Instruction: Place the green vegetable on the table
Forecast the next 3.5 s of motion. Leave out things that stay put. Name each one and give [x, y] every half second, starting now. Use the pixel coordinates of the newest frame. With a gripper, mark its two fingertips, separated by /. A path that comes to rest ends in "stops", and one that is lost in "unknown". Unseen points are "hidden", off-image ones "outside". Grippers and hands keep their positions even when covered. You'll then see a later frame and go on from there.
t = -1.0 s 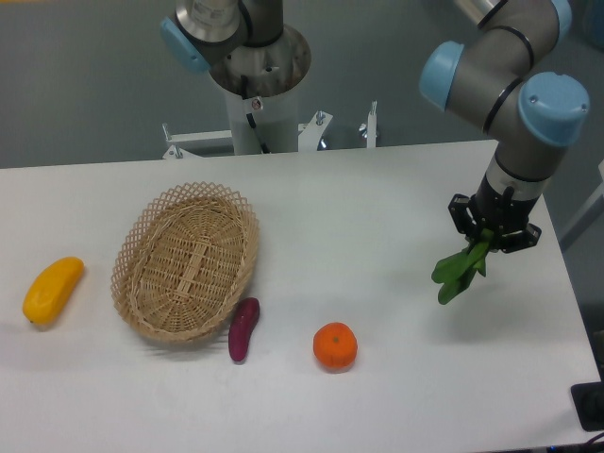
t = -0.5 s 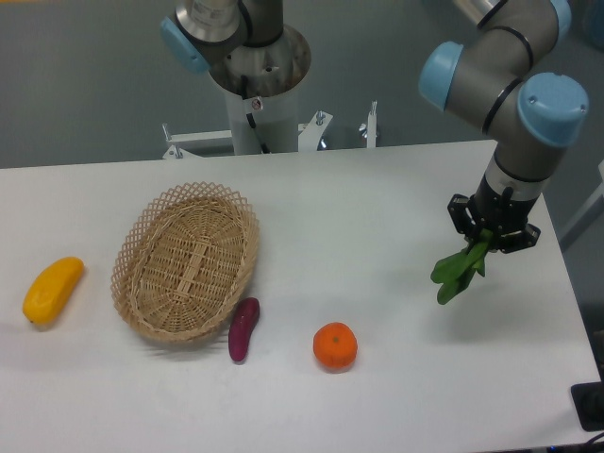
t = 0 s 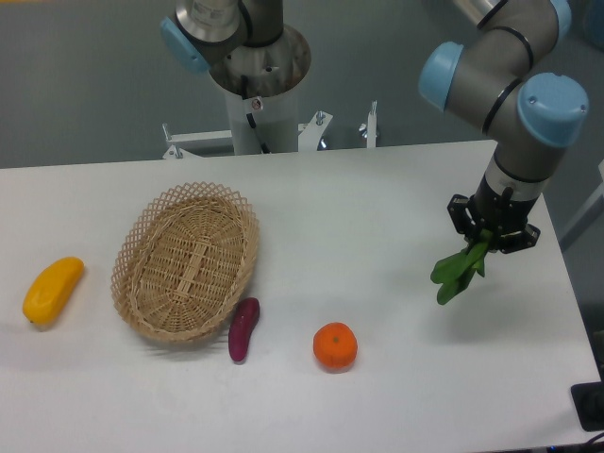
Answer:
green leafy vegetable: [468, 262] [421, 261] [379, 261] [347, 267] [343, 281] stops
gripper: [483, 253]/[471, 248] [453, 263]/[442, 257] [384, 256]/[375, 250] [367, 263]/[345, 245] [388, 270]/[347, 240] [459, 253]/[414, 225] [514, 248]/[466, 218] [545, 243]/[497, 213]

